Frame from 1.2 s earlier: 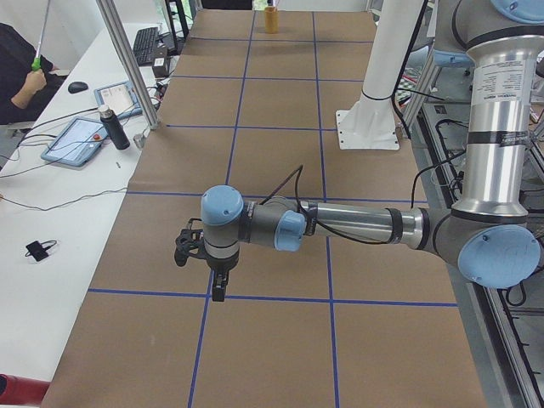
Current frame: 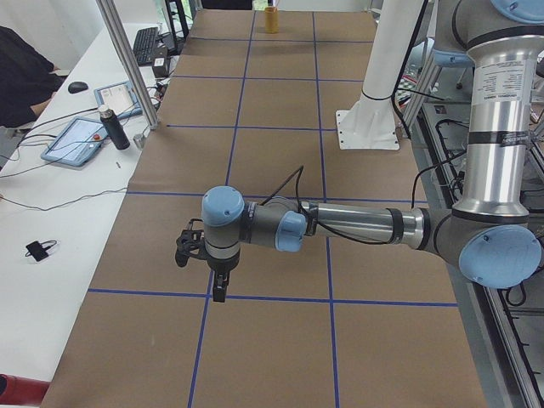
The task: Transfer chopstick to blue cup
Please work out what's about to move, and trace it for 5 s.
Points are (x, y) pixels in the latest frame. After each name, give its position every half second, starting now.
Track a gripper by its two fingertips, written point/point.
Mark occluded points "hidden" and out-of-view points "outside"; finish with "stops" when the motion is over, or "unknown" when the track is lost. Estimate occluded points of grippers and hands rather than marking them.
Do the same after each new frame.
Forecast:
blue cup: hidden hidden hidden hidden hidden hidden (282, 218) (282, 218) (282, 218) (277, 209) (264, 188)
robot's left gripper: (221, 298)/(226, 268) (221, 298)/(226, 268) (221, 294)/(226, 264) (222, 273)/(228, 245) (244, 235)/(245, 210) (263, 227)/(262, 203) (273, 230)/(272, 207) (278, 233)/(277, 210) (281, 235)/(280, 214) (281, 224)/(281, 222) (280, 209)/(280, 208)

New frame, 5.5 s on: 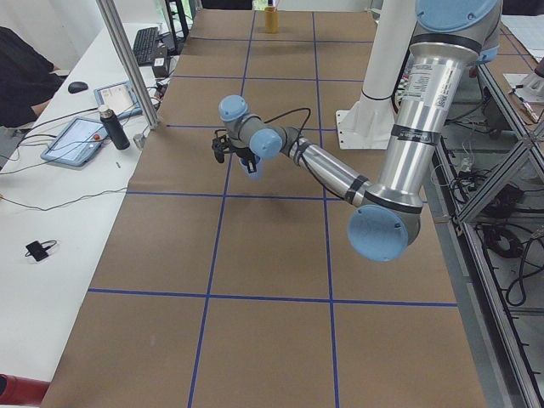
blue cup: (252, 166) (242, 136) (241, 124) (244, 121) (248, 119) stops
robot's left gripper: (255, 173)/(255, 173) (241, 133)/(241, 132) (241, 115)/(241, 114) (246, 118)/(246, 117) (251, 119)/(249, 117) (249, 116)/(243, 102) (241, 116)/(235, 101) (242, 119)/(236, 103) (243, 120)/(236, 104) stops
robot's right gripper: (271, 7)/(271, 0) (271, 6)/(271, 0) (271, 6)/outside (270, 6)/outside (270, 6)/outside (270, 4)/outside outside (281, 0)/outside (282, 5)/outside (282, 7)/(279, 2) (282, 6)/(281, 5)

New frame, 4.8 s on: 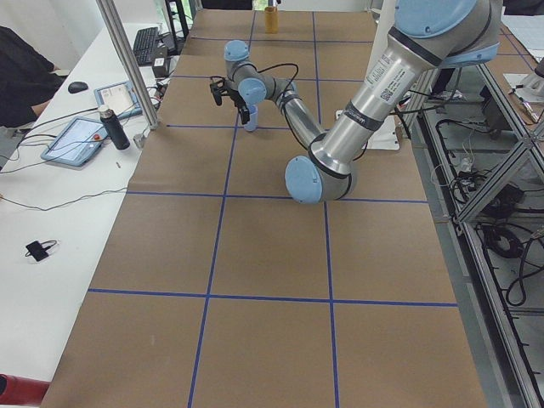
pink chopstick: hidden hidden hidden hidden hidden hidden (223, 24) (232, 39) (246, 62) (258, 83) (257, 93)
robot's left gripper: (244, 123)/(238, 107) (245, 120)/(239, 104) (245, 118)/(239, 101) (246, 118)/(239, 101) (248, 118)/(242, 101) (241, 125)/(235, 107) (228, 148)/(224, 127) (220, 174)/(219, 151) (220, 181)/(220, 158) stops
robot's right gripper: (281, 6)/(281, 5) (283, 5)/(282, 4) outside outside outside outside (232, 9)/(232, 8) (241, 34)/(242, 34) (264, 63)/(264, 62) (275, 77)/(275, 76) (273, 83)/(273, 82)

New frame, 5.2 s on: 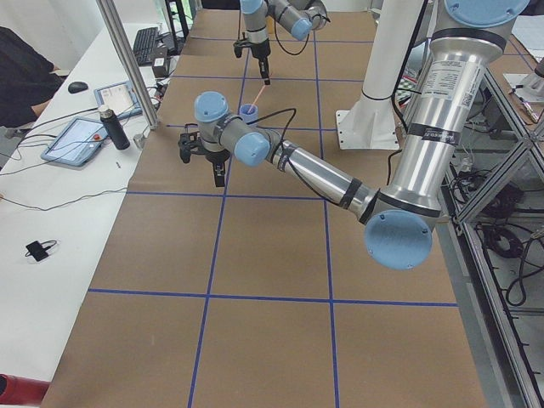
robot's left gripper: (221, 185)/(220, 162) (221, 186)/(221, 163) (221, 186)/(221, 163) (219, 192)/(217, 169) (213, 224)/(215, 198) (223, 275)/(228, 246) (232, 299)/(235, 268) (232, 305)/(235, 273) (227, 316)/(230, 284) (220, 306)/(224, 275) (219, 302)/(223, 271)
robot's right gripper: (271, 85)/(271, 84) (265, 93)/(265, 92) (256, 94)/(256, 88) (246, 73)/(246, 65) (253, 54)/(251, 45) (261, 36)/(258, 27) (269, 12)/(267, 5) (273, 4)/outside stops

